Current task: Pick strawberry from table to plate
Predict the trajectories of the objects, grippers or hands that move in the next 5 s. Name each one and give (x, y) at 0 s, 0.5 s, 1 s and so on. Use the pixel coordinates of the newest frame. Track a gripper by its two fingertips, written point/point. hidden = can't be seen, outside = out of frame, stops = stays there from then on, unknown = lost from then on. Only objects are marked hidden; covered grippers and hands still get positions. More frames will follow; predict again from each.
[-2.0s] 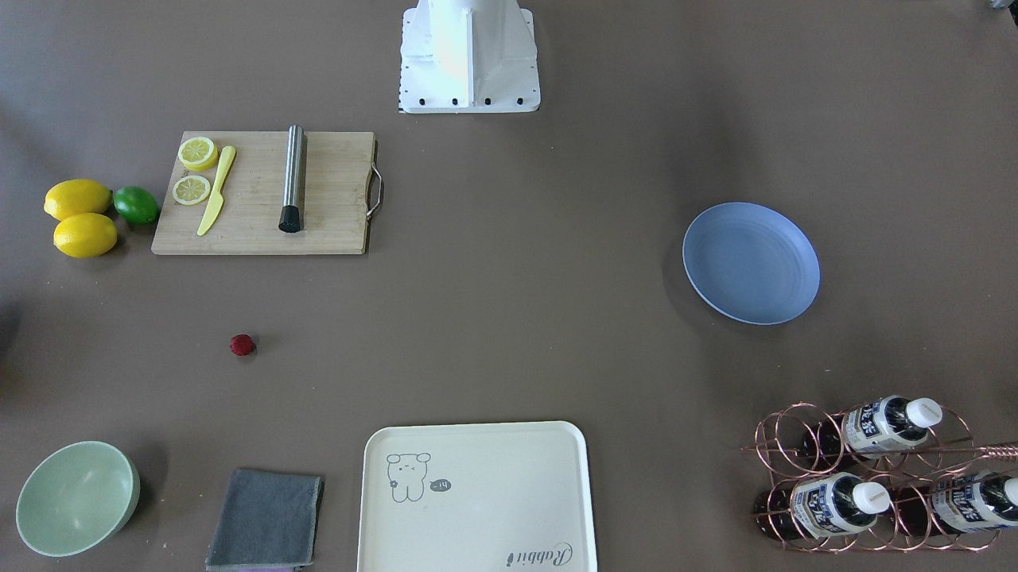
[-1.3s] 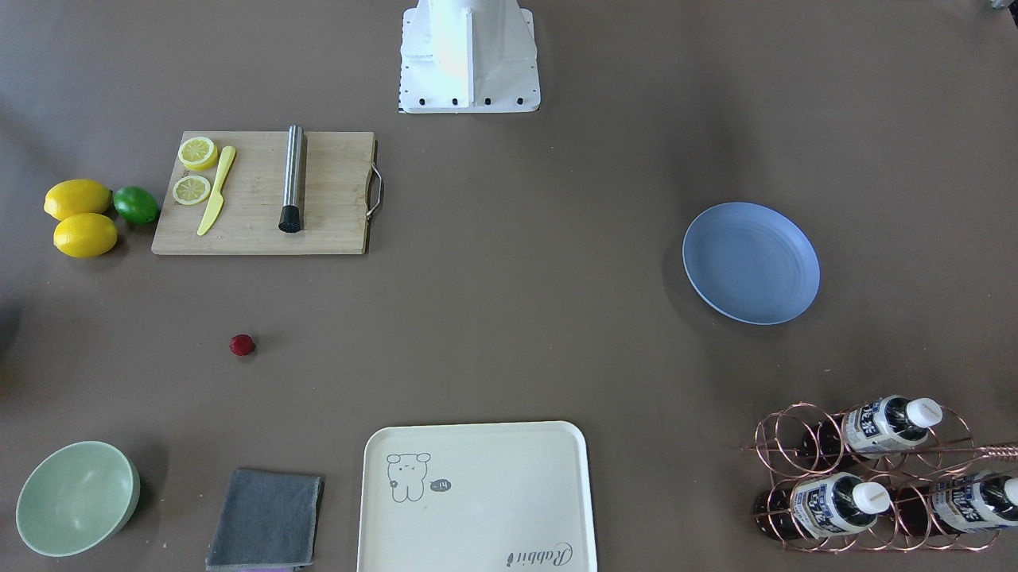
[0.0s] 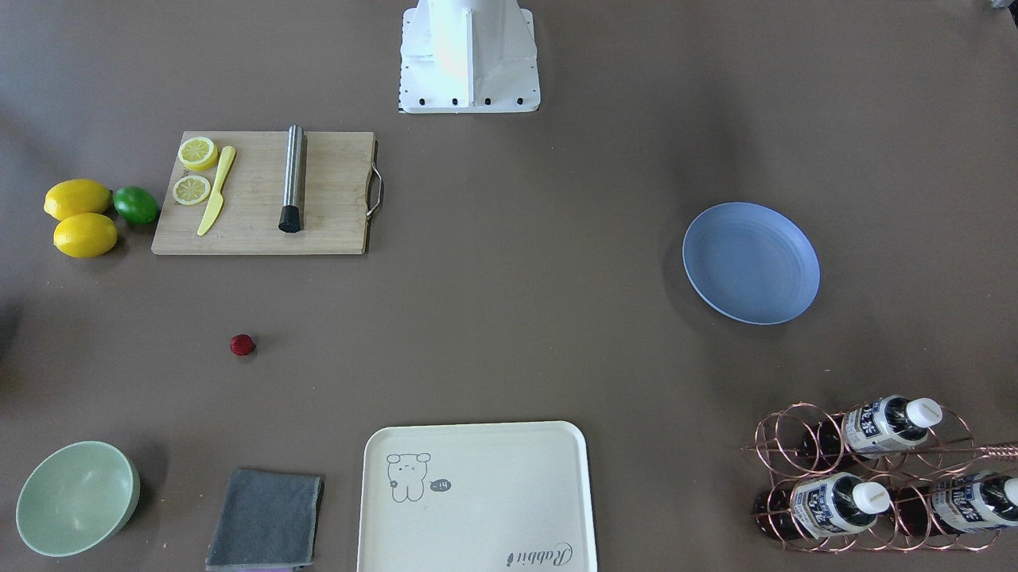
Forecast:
robot's left gripper: outside outside outside outside outside outside outside outside outside outside (1008, 270)/(945, 250)

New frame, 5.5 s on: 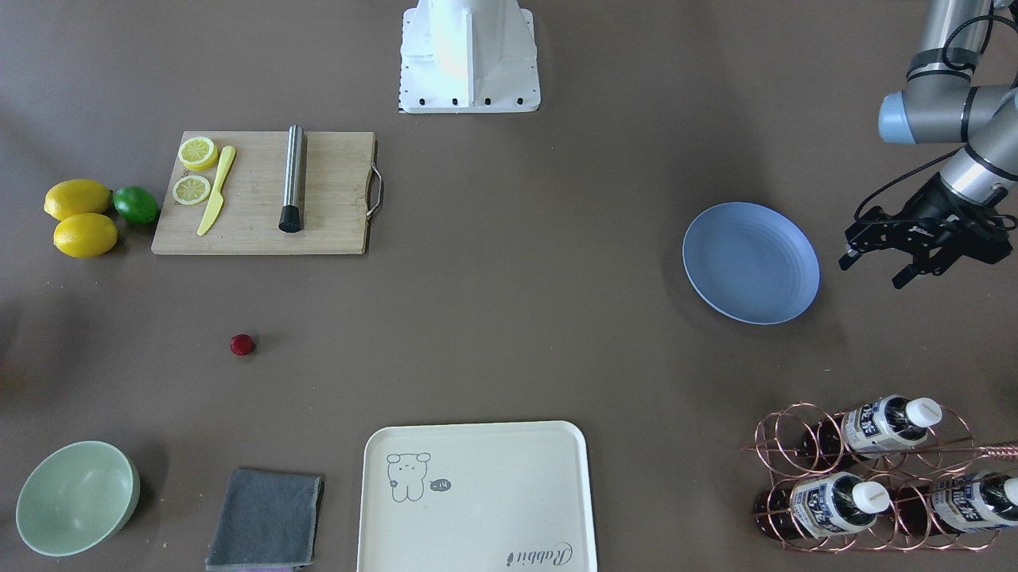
blue plate: (751, 264) (747, 262) (744, 260) (726, 252) (682, 249) (569, 233) (489, 221) (477, 216) (464, 211) stops
robot's left gripper: (889, 285)/(838, 267) (835, 280)/(789, 263) (807, 277)/(791, 270) (785, 267)/(783, 266) (742, 273)/(740, 272) (623, 256)/(621, 255) (542, 234)/(540, 233) (527, 232)/(525, 231) (522, 225)/(520, 224) stops
robot's right gripper: outside (17, 265)/outside (21, 265)/outside (22, 264)/outside (38, 267)/outside (123, 280)/(58, 286) (213, 307)/(151, 310) (246, 318)/(186, 319) (254, 322)/(195, 323) (264, 341)/(205, 340) (261, 347)/(202, 345)

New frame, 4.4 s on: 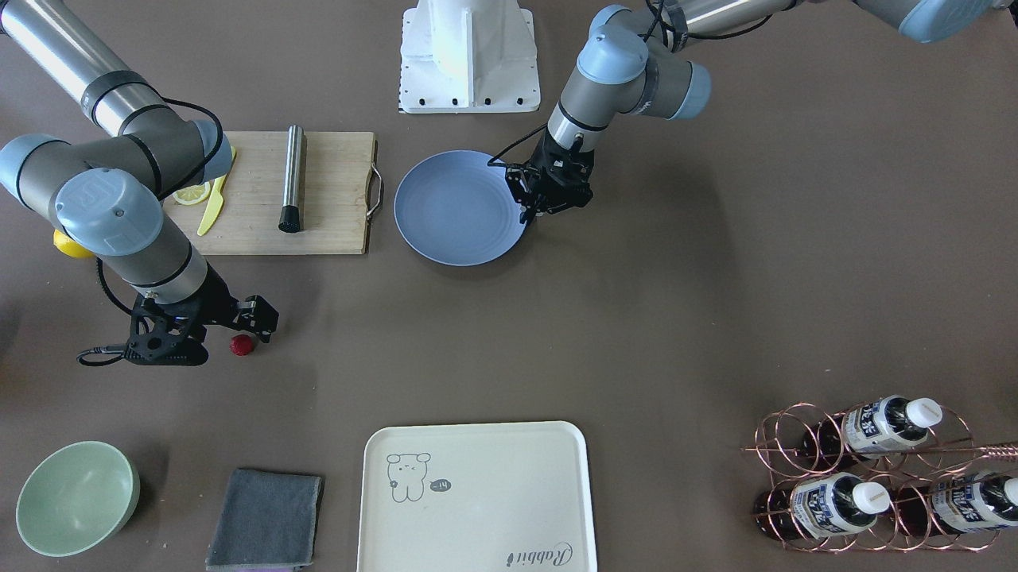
red strawberry: (242, 345) (242, 345) (242, 345) (257, 335) (289, 314) (328, 290) (391, 249) (444, 216) (454, 214) (464, 213) (465, 213)
robot's left gripper: (521, 222)/(519, 221) (519, 218)/(517, 218) (541, 224)/(517, 215) (557, 224)/(510, 205) (592, 253)/(539, 234) (647, 283)/(587, 260) (714, 290)/(654, 272) (827, 287)/(762, 268) (902, 279)/(833, 261) (930, 279)/(859, 260) (934, 279)/(863, 260)
robot's right gripper: (264, 338)/(205, 337) (261, 347)/(202, 345) (261, 347)/(208, 345) (255, 347)/(235, 346) (264, 345)/(243, 345) (348, 289)/(326, 288) (418, 244)/(397, 244) (456, 218)/(437, 220) (464, 217)/(445, 219) (473, 218)/(455, 220) (482, 212)/(442, 216)

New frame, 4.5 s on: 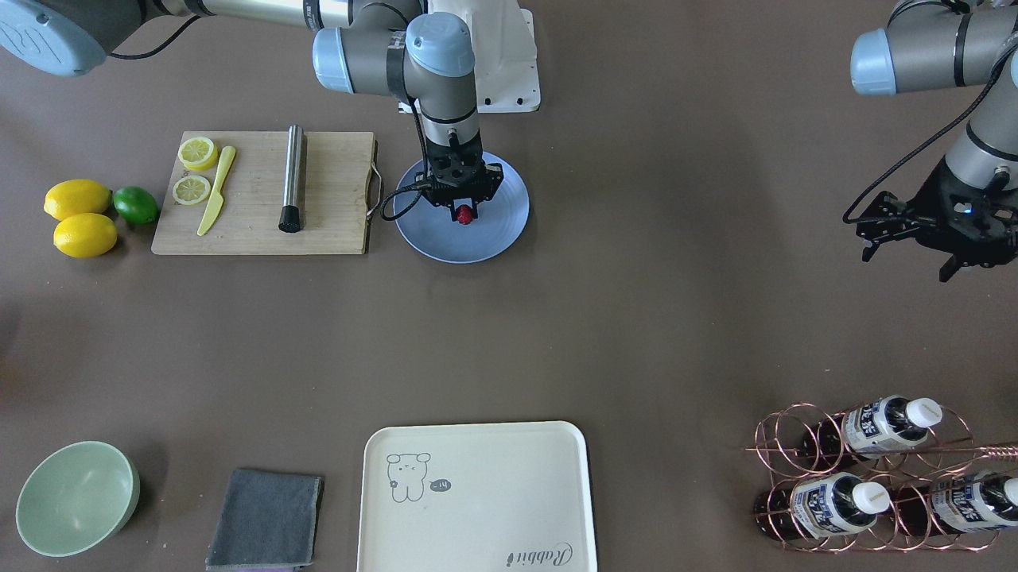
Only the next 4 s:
robot's left gripper: (931, 279)/(860, 260) (934, 279)/(863, 260) (984, 267)/(910, 249) outside outside outside stops
robot's right gripper: (473, 218)/(455, 220) (483, 211)/(440, 216) (407, 241)/(347, 246) (165, 301)/(94, 309) outside outside outside stops

